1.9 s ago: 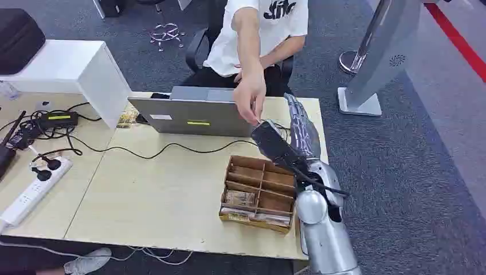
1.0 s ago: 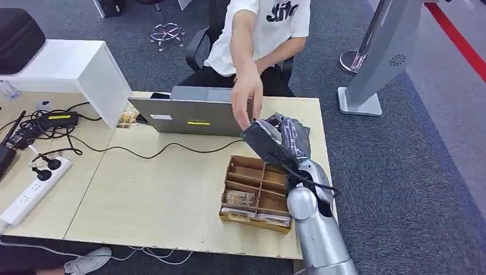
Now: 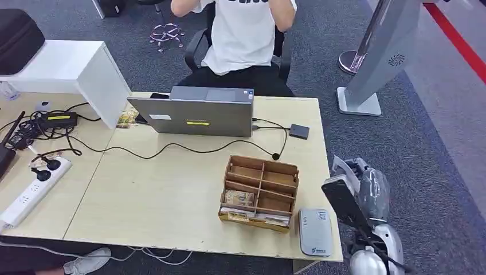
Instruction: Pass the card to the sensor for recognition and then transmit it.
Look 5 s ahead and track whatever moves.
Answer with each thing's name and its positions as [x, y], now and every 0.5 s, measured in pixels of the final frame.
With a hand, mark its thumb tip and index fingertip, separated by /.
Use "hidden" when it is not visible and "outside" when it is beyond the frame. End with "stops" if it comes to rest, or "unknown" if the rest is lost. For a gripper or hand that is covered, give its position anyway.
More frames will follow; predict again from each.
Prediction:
white ID card: [345, 173] [352, 182] [341, 212] [327, 230] [317, 232] [295, 195] [274, 157] [253, 119] [244, 110] [207, 33] [187, 47]
robot hand: [344, 178]/[349, 162] [351, 186]/[354, 171] [338, 216]/[343, 200] [322, 235]/[326, 218] [312, 236]/[314, 219] [291, 199]/[294, 181] [271, 161]/[274, 144] [250, 123]/[254, 106] [244, 115]/[250, 99] [236, 112]/[249, 85] [274, 138]/[291, 96]
human hand on the left: outside outside outside outside outside outside outside [212, 5]/[207, 12] [226, 70]/[221, 76] [202, 30]/[200, 43] [187, 43]/[184, 55]
human hand on the right: outside outside outside outside outside outside outside [236, 1]/[229, 8] [242, 65]/[233, 72] [260, 62]/[271, 43] [271, 127]/[282, 125]

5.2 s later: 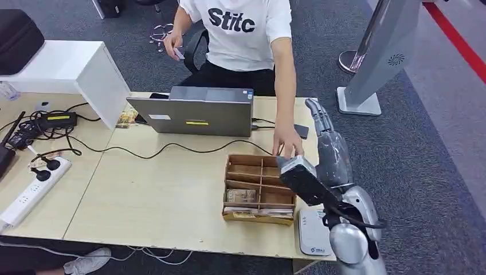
white ID card: [178, 53] [225, 63] [235, 71] [235, 76] stops
small tan ticket: hidden hidden hidden hidden hidden hidden hidden hidden hidden [284, 189] [273, 173]
robot hand: [289, 148]/[308, 100] [289, 218]/[302, 163] [277, 250]/[279, 193] [269, 259]/[263, 205] [267, 252]/[259, 202] [269, 242]/[263, 193] [271, 233]/[268, 188] [276, 227]/[274, 186] [281, 217]/[279, 185] [285, 203]/[283, 184] [275, 182]/[274, 167]
human hand on the left: [181, 48]/[178, 59] [219, 61]/[221, 68] [229, 71]/[230, 77] [228, 75]/[228, 81] [228, 76]/[227, 81] [227, 77]/[226, 82] [227, 77]/[225, 82] [226, 77]/[225, 82] [227, 77]/[225, 82] [228, 77]/[226, 81] [228, 83]/[228, 89]
human hand on the right: [276, 153]/[287, 158] [244, 71]/[243, 85] [239, 68]/[233, 75] [241, 73]/[237, 79] [241, 74]/[238, 80] [241, 75]/[237, 81] [241, 75]/[237, 81] stops

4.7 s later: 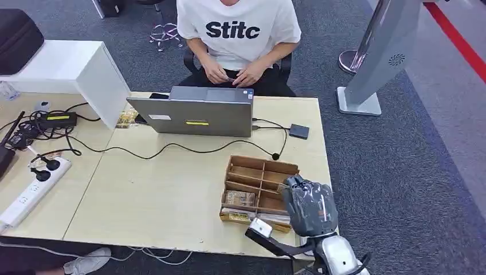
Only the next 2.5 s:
small tan ticket: [284, 189] [265, 163] [246, 136] [229, 111] [223, 91] [219, 79]
robot hand: [287, 198]/[285, 184] [267, 171]/[266, 156] [246, 144]/[248, 128] [243, 122]/[250, 105] [305, 118]/[332, 102] [342, 115]/[381, 100]
human hand on the left: [228, 77]/[226, 81] [229, 88]/[228, 94] [229, 98]/[231, 107] [229, 104]/[231, 113] [222, 86]/[223, 94] [218, 75]/[219, 82]

